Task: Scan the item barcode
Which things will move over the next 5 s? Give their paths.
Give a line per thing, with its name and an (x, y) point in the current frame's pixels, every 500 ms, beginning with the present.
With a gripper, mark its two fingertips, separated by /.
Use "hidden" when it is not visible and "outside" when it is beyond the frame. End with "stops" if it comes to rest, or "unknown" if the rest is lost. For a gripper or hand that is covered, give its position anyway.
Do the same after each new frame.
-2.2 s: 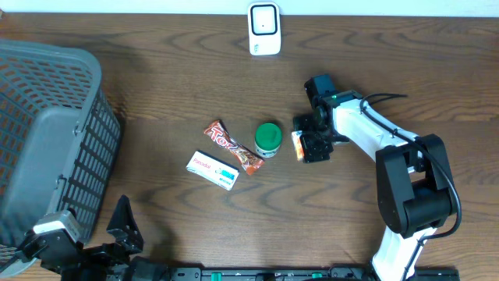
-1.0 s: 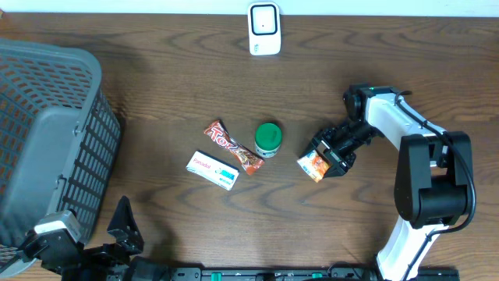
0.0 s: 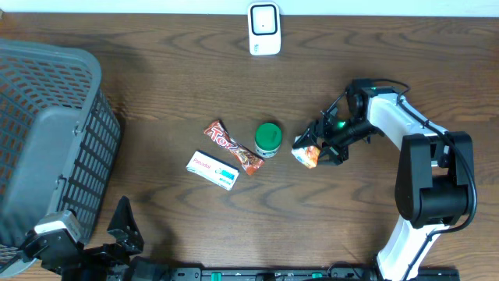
small orange and white box: (306, 155) (314, 101) (283, 86) (282, 85) (282, 84) (282, 83) (282, 87) stops
robot's right gripper: (296, 147)/(310, 161) (304, 92)/(322, 104) (275, 52)/(301, 59) (278, 74)/(304, 95) (275, 63)/(292, 92) (281, 75)/(293, 89) (282, 92)/(310, 95) (286, 83)/(322, 96) (273, 70)/(306, 86) (269, 73)/(299, 88) (270, 72)/(300, 88)

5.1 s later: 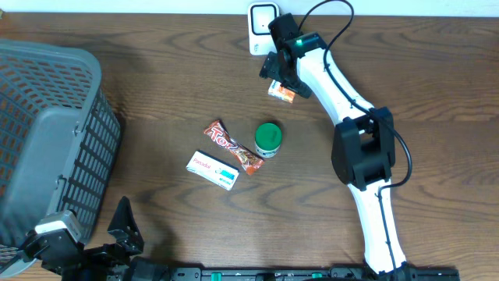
small orange and white box: (283, 89) (286, 93) (286, 104) (295, 110) (289, 94) (272, 48) (256, 9) hidden hidden hidden (465, 132)
robot's right gripper: (270, 74)/(300, 89) (276, 87)/(299, 96) (276, 99)/(297, 105) (282, 110)/(304, 115) (280, 99)/(301, 105) (265, 40)/(286, 42) (249, 5)/(271, 2) (252, 13)/(272, 9) (258, 29)/(277, 24) (319, 53)/(341, 48) (432, 100)/(458, 105)

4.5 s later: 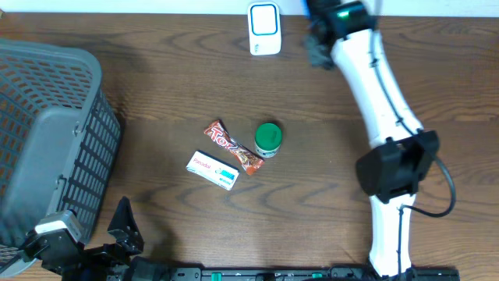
small orange and white box: hidden (465, 132) (467, 142) (468, 160) stops
white jar with green lid: (267, 140) (267, 140) (267, 140) (267, 140) (267, 140) (267, 140) (267, 140) (267, 140) (280, 133) stops
robot's right gripper: (328, 58)/(350, 52) (438, 104)/(465, 110) (476, 149)/outside (420, 104)/(449, 122) (274, 104)/(307, 107) (257, 110)/(287, 134) (255, 122)/(274, 151) (260, 136)/(275, 152) (267, 129)/(302, 123) (259, 119)/(295, 122) (266, 133)/(301, 136)

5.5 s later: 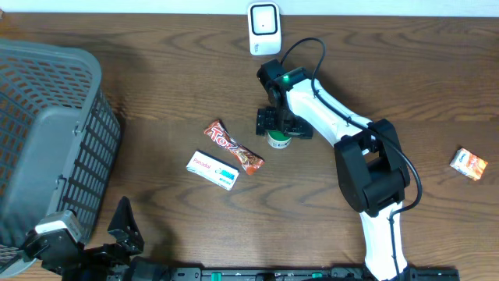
white jar with green lid: (280, 133) (281, 134) (283, 136) (278, 140) (268, 98) (270, 66) hidden hidden hidden hidden hidden
robot's right gripper: (266, 134)/(298, 137) (269, 140)/(291, 142) (269, 137)/(293, 138) (262, 143)/(287, 144) (254, 97)/(277, 95) (256, 62)/(280, 60) (253, 4)/(279, 0) (248, 4)/outside (257, 12)/(278, 5) (274, 29)/(294, 20) (365, 70)/(390, 66)

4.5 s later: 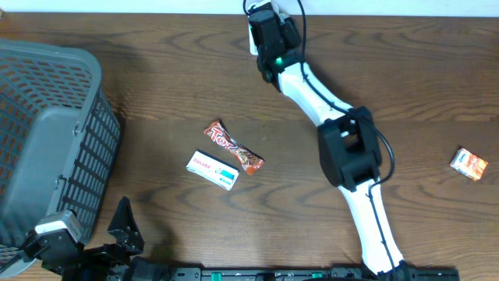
white jar with green lid: hidden hidden (450, 119) (465, 135) (472, 140) stops
red Top chocolate bar: (234, 147) (234, 147) (234, 147) (234, 147) (234, 147) (234, 147) (234, 147) (234, 147) (234, 147) (240, 147) (264, 123)
robot's right gripper: (274, 29)/(294, 20) (365, 70)/(390, 66) (440, 113)/(463, 124) (462, 132)/(484, 153) (478, 100)/outside (429, 67)/(455, 90) (251, 105)/(283, 100) (232, 147)/(256, 138) (240, 163)/(260, 155) (244, 165)/(244, 165) (311, 117)/(311, 117)

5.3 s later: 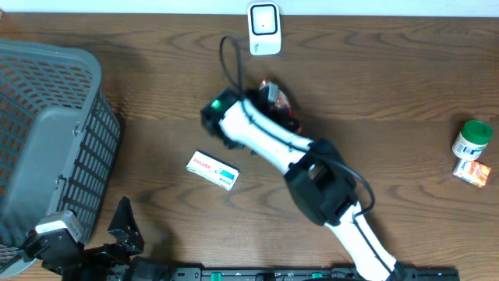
red Top chocolate bar: (281, 105) (268, 139) (271, 140) (262, 138) (261, 140) hidden (260, 141) (260, 141) (260, 141) (280, 127) (296, 115)
robot's right gripper: (297, 125)/(297, 125) (278, 140)/(289, 141) (272, 134)/(294, 137) (244, 132)/(268, 124) (244, 139)/(263, 121) (231, 151)/(260, 129) (261, 133)/(295, 135) (280, 135)/(306, 146) (269, 133)/(288, 146) (279, 135)/(279, 135) (337, 109)/(337, 109)

